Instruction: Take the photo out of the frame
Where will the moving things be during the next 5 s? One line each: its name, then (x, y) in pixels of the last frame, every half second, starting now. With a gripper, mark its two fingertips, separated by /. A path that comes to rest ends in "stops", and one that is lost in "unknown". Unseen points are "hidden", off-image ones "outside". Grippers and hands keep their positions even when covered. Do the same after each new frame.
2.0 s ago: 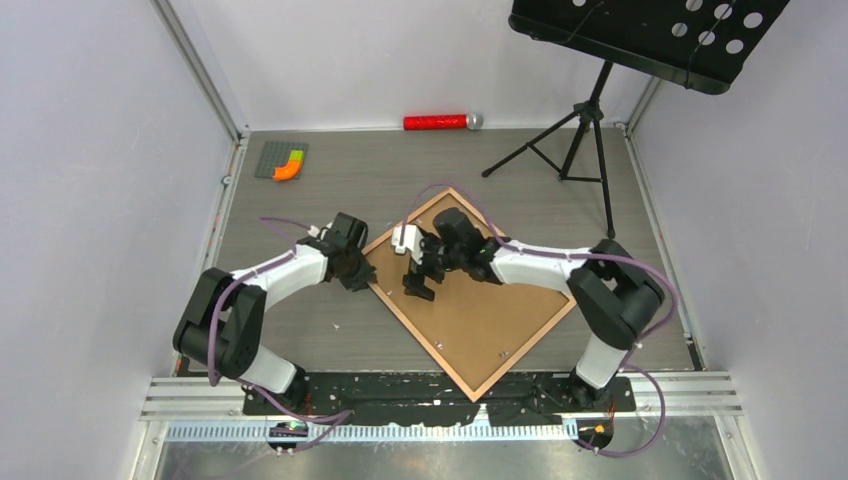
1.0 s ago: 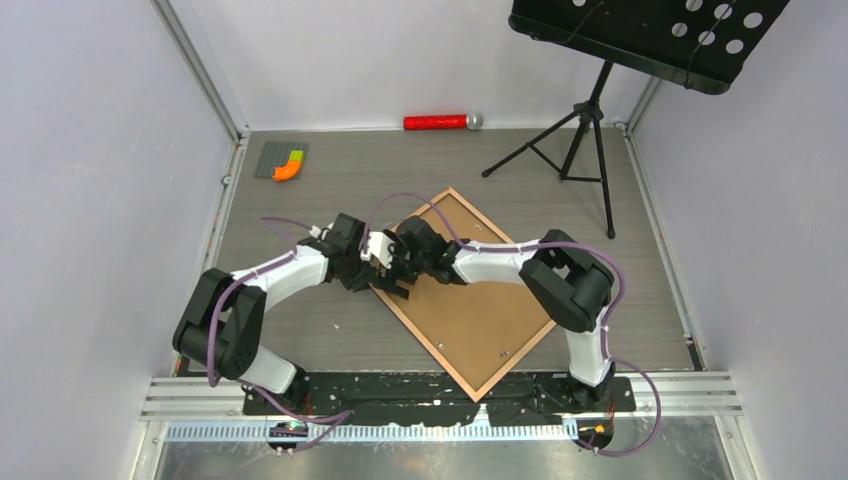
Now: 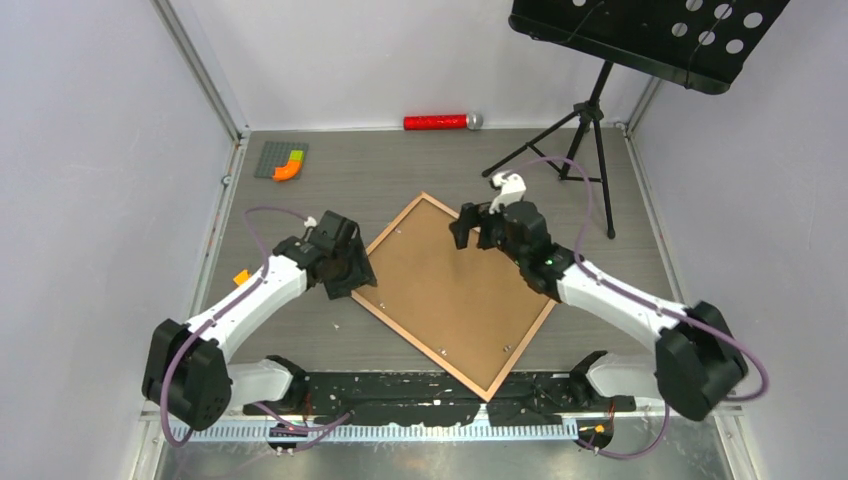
blue picture frame: (452, 288) (452, 288) (452, 286) (460, 278) (470, 275) (468, 277) (468, 277) (466, 274) (464, 273) (453, 268) (453, 268)
brown backing board: (452, 288) (452, 288) (452, 286) (460, 278) (470, 275) (468, 277) (468, 277) (466, 274) (464, 273) (453, 268) (453, 268)
robot's left gripper: (352, 292)/(373, 282) (342, 264)/(367, 255) (352, 274)/(361, 270) (360, 306)/(362, 306) (381, 329)/(383, 328) (364, 333)/(379, 327) (377, 326)/(384, 323) (379, 327)/(383, 325) (379, 325)/(383, 323) (345, 301)/(375, 289) (296, 305)/(331, 285)
robot's right gripper: (452, 225)/(486, 218) (513, 292)/(547, 304) (512, 282)/(534, 289) (481, 244)/(506, 246) (455, 234)/(481, 229) (396, 276)/(414, 251) (383, 281)/(397, 254) (376, 265)/(393, 246) (382, 244)/(406, 229) (418, 243)/(442, 214) (412, 314)/(420, 277)

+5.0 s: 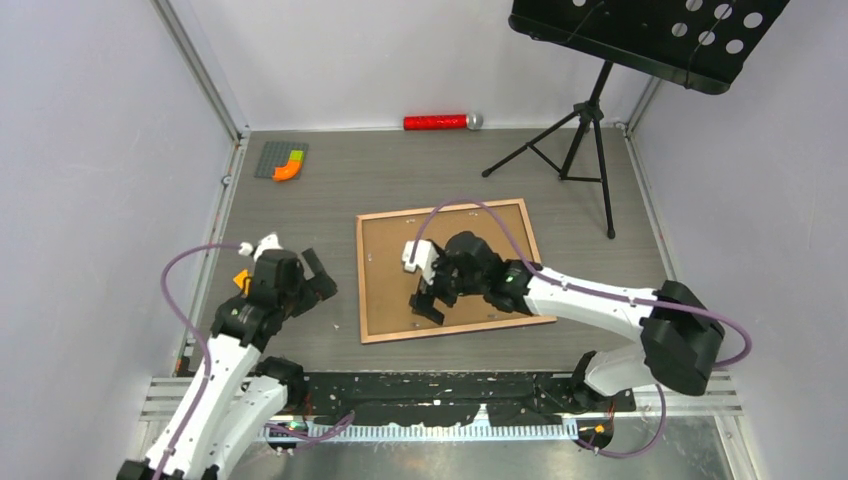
blue picture frame: (453, 268) (453, 268) (453, 265) (453, 263) (453, 264) (449, 259) (441, 253) (437, 242) (458, 199) (433, 224) (436, 276)
sunset photo: hidden hidden hidden hidden hidden hidden hidden hidden hidden (430, 224) (435, 279)
brown backing board: (453, 268) (453, 268) (453, 265) (453, 263) (453, 264) (449, 258) (441, 252) (435, 247) hidden hidden hidden
robot's left gripper: (297, 304)/(332, 285) (291, 321)/(324, 298) (298, 327)/(330, 304) (344, 323)/(367, 303) (370, 301)/(371, 299) (362, 291)/(365, 287) (360, 293)/(363, 288) (353, 289)/(361, 276) (270, 245)/(296, 230) (296, 256)/(326, 235) (322, 282)/(353, 261)
robot's right gripper: (413, 311)/(423, 274) (390, 353)/(384, 319) (389, 333)/(389, 331) (388, 327)/(387, 323) (385, 326)/(385, 320) (412, 320)/(418, 277) (432, 322)/(437, 283) (429, 279)/(431, 271) (446, 215)/(453, 207) (457, 211)/(462, 211) (476, 259)/(480, 264)

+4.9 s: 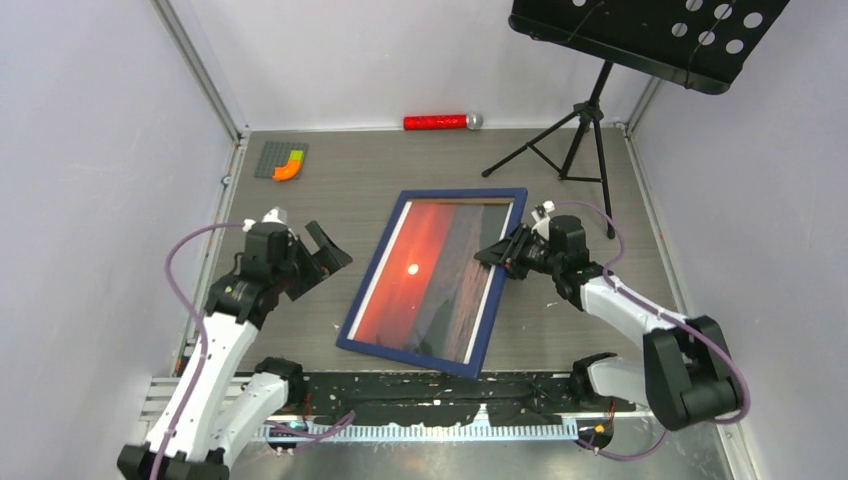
blue picture frame: (436, 276) (435, 276) (435, 276) (438, 279) (471, 272) (504, 270) (511, 272) (511, 272) (511, 272) (532, 271) (541, 270)
sunset photo: (435, 278) (435, 280) (435, 280) (438, 283) (442, 288) (445, 290) (445, 290) (445, 290) (445, 290) (457, 288) (461, 287)
brown backing board: hidden (435, 278) (435, 278) (438, 282) (442, 286) (445, 289) (445, 289) (445, 289) (445, 289) (457, 287) (461, 285)
robot's left gripper: (318, 278)/(349, 257) (331, 286)/(363, 267) (346, 276)/(381, 262) (345, 282)/(380, 270) (344, 279)/(379, 266) (364, 284)/(400, 277) (363, 284)/(400, 277) (323, 296)/(357, 278) (329, 296)/(362, 278) (332, 294)/(365, 277) (338, 295)/(371, 278)
robot's right gripper: (475, 257)/(479, 261) (487, 258)/(508, 265) (502, 258)/(528, 262) (501, 270)/(505, 270) (539, 248)/(547, 249) (573, 260)/(581, 262) (557, 249)/(591, 252) (397, 265)/(407, 259) (395, 278)/(405, 273) (434, 269)/(450, 264) (427, 282)/(450, 265)

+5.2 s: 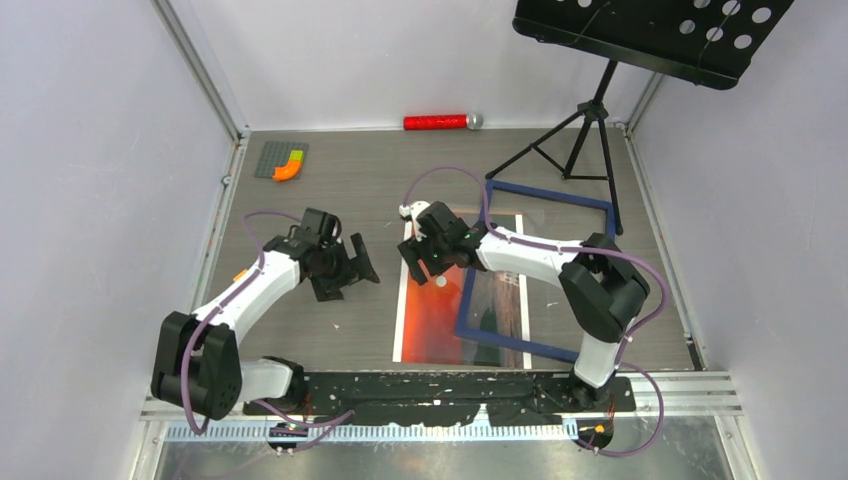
blue picture frame: (543, 270) (543, 270) (545, 271) (553, 278) (571, 280) (584, 281) stops
robot's left gripper: (344, 295)/(377, 279) (342, 293)/(375, 277) (342, 293)/(375, 277) (366, 282)/(401, 273) (384, 283)/(420, 282) (397, 289)/(418, 287) (400, 288)/(400, 288) (404, 282)/(418, 279) (402, 282)/(429, 273) (417, 286)/(439, 276) (439, 273)/(460, 262)
robot's right gripper: (413, 277)/(435, 261) (390, 277)/(410, 262) (409, 278)/(429, 266) (444, 281)/(466, 268) (474, 276)/(499, 266) (473, 263)/(499, 252) (476, 263)/(502, 252) (469, 269)/(494, 257) (468, 270)/(492, 258) (467, 272)/(491, 261) (470, 279)/(495, 268)

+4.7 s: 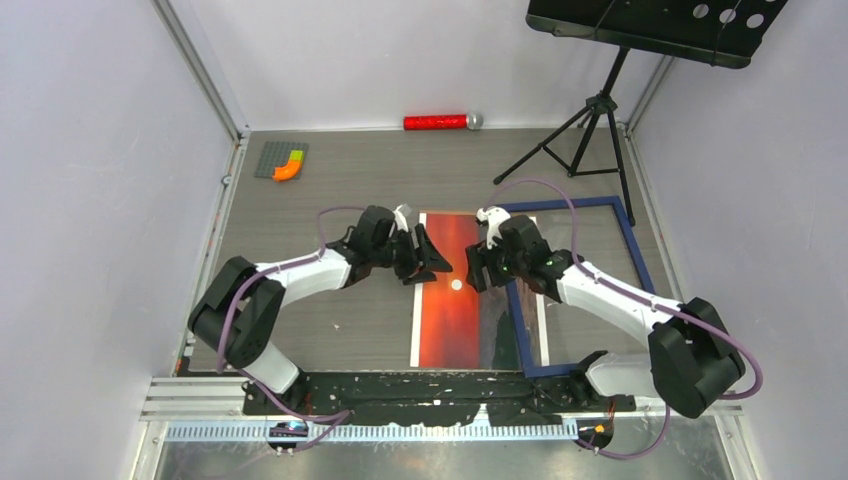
blue picture frame: (587, 281) (587, 281) (587, 281) (601, 279) (604, 278) (604, 278) (603, 278) (602, 278) (572, 272) (544, 272) (537, 272)
sunset photo: (478, 290) (478, 290) (478, 290) (478, 290) (478, 290) (478, 290) (478, 290) (478, 290) (449, 302) (425, 306) (421, 305)
brown backing board: (478, 289) (478, 289) (478, 289) (478, 289) (478, 289) (478, 289) (478, 289) (478, 289) (449, 301) (425, 305) (421, 304)
robot's left gripper: (436, 277)/(451, 267) (444, 271)/(466, 261) (433, 274)/(459, 264) (422, 276)/(449, 267) (385, 294)/(418, 287) (405, 296)/(437, 288) (376, 296)/(413, 287) (370, 295)/(407, 288) (358, 287)/(395, 279) (345, 302)/(381, 292) (350, 302)/(377, 292)
robot's right gripper: (468, 280)/(492, 268) (480, 269)/(508, 260) (478, 264)/(506, 255) (522, 264)/(553, 258) (515, 269)/(545, 264) (504, 269)/(534, 264) (491, 225)/(524, 226) (513, 243)/(543, 253) (483, 243)/(510, 250) (450, 244)/(477, 247) (405, 269)/(429, 249)

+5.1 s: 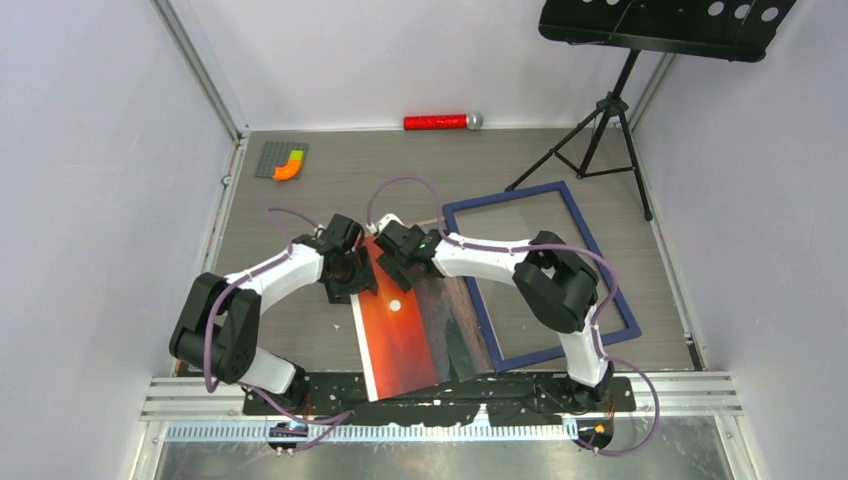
blue picture frame: (537, 272) (553, 270) (590, 270) (605, 270) stops
robot's right gripper: (408, 278)/(430, 258) (457, 261)/(481, 247) (521, 265)/(546, 254) (460, 255)/(491, 248) (450, 288)/(477, 280) (444, 285)/(470, 279) (431, 286)/(455, 281) (455, 278)/(483, 270) (453, 280)/(481, 271) (452, 281)/(479, 273) (442, 280)/(467, 274)

